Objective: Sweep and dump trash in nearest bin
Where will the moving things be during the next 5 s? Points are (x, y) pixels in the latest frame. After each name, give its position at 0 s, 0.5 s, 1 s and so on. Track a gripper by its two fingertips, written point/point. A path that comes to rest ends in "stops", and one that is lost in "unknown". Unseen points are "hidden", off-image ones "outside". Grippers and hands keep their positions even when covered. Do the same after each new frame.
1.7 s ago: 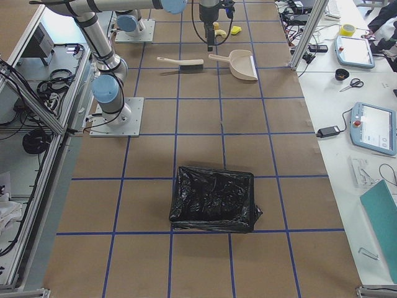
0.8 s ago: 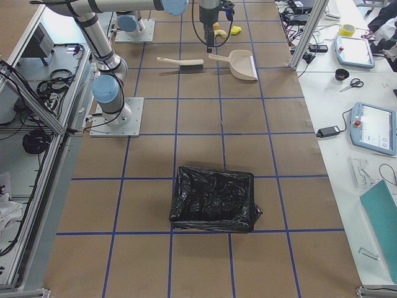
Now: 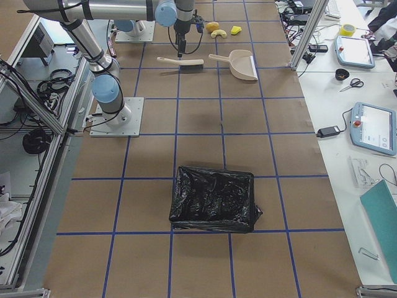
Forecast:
beige dustpan: (240, 64) (240, 64) (240, 64) (240, 64) (240, 64) (240, 65) (240, 67) (247, 60) (256, 49) (256, 35) (243, 22)
robot's left gripper: outside/(215, 2) (223, 13)/(221, 21) (224, 34)/(222, 42) (221, 49)/(219, 58) (218, 56)/(216, 64) (217, 58)/(216, 64) (216, 59)/(215, 62) (221, 52)/(220, 56) (233, 39)/(232, 42) (238, 17)/(236, 20) outside
robot's right gripper: (177, 45)/(179, 57) (162, 51)/(164, 61) (163, 54)/(165, 63) (163, 54)/(164, 63) (161, 56)/(162, 65) (161, 60)/(162, 65) (162, 60)/(162, 65) (162, 59)/(163, 64) (162, 61)/(163, 64) (164, 59)/(165, 62) (167, 56)/(167, 59)

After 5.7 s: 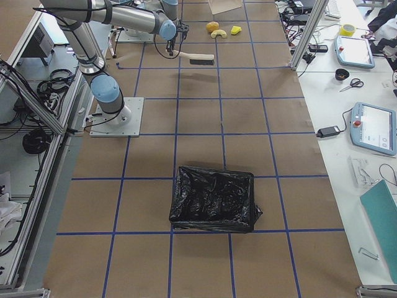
cream hand brush with black bristles: (196, 58) (198, 57) (198, 57) (204, 53) (211, 49) (209, 45) (204, 39) (200, 32) (198, 28) (199, 29) (201, 30)
beige dustpan: (225, 4) (220, 7) (216, 10) stops
robot's right gripper: (172, 53)/(171, 56) (174, 52)/(173, 55) (175, 52)/(174, 55) (175, 52)/(174, 55) (186, 45)/(185, 48) (188, 36)/(187, 39) (186, 27)/(183, 29) (180, 19)/(178, 22) (182, 19)/(179, 21) stops

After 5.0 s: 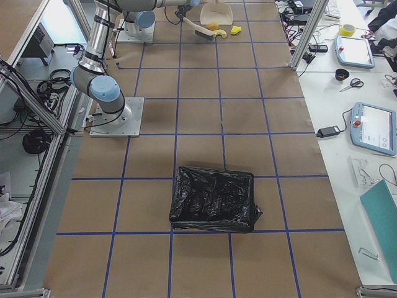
cream hand brush with black bristles: (201, 30) (203, 27) (205, 24) (208, 19) (209, 13) (212, 15) (216, 22) (220, 27) (223, 32) stops
round orange-brown bun: (213, 27) (214, 24) (216, 21) (217, 19) (218, 16) (219, 13) (219, 12) (220, 14) stops
robot's right gripper: (184, 20)/(182, 22) (186, 20)/(183, 23) (186, 18)/(184, 21) (187, 15)/(187, 18) (187, 12)/(188, 15) (190, 12)/(191, 15) (197, 19)/(197, 22) (207, 25)/(206, 27) (207, 25)/(205, 28) (203, 25)/(201, 28) (202, 26)/(201, 28)

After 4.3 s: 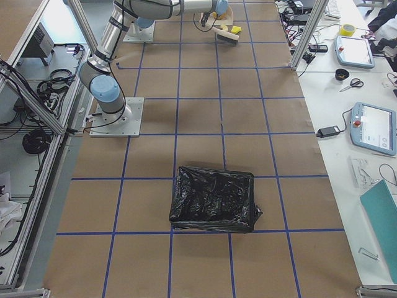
cream hand brush with black bristles: (225, 35) (224, 32) (224, 29) (224, 24) (221, 20) (218, 16) (214, 12) (218, 17) (223, 22) (228, 27) (219, 40)
curved pale yellow pastry: (223, 30) (224, 28) (225, 25) (226, 22) (225, 20) (222, 19) (219, 18) (219, 18) (219, 19) (218, 19) (220, 14)
yellow sponge piece: (236, 30) (236, 29) (236, 28) (237, 24) (235, 22) (231, 21) (227, 19) (227, 19) (227, 20) (227, 20) (229, 14)
robot's right gripper: (205, 25)/(203, 27) (201, 26)/(200, 29) (203, 25)/(202, 27) (202, 25)/(202, 28) (199, 24)/(200, 27) (195, 22)/(196, 25) (192, 17)/(192, 20) (188, 12)/(189, 15) (196, 13)/(196, 16) (207, 23)/(207, 26) (197, 36)/(196, 39)

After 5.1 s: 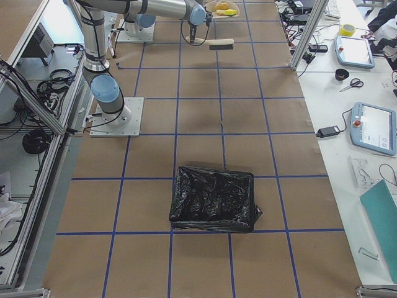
cream hand brush with black bristles: (215, 43) (206, 52) (200, 56) (194, 59) (191, 62) stops
robot's left gripper: (218, 2)/(214, 2) outside outside outside outside outside outside outside outside outside outside
robot's right gripper: (193, 40)/(192, 43) (182, 49)/(182, 52) (173, 53)/(173, 56) (169, 56)/(169, 59) (167, 58)/(167, 60) (166, 58)/(166, 61) (166, 58)/(166, 61) (166, 59)/(166, 62) (166, 59)/(166, 62) (170, 53)/(170, 61) (187, 35)/(187, 44)

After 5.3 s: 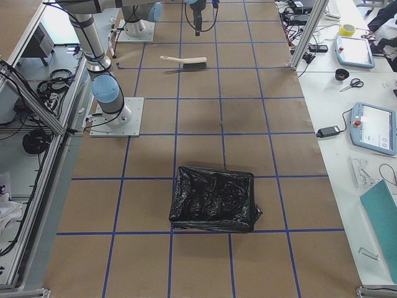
beige dustpan: hidden hidden hidden (251, 5) (250, 22) (248, 37) (246, 48) (243, 60) (241, 63) stops
robot's left gripper: outside outside outside outside (225, 8)/(223, 10) (224, 27)/(223, 30) (221, 42)/(220, 45) (219, 51)/(218, 54) (216, 53)/(215, 57) stops
robot's right gripper: (195, 26)/(197, 36) (205, 25)/(207, 37) (210, 26)/(212, 38) (215, 30)/(217, 42) stops

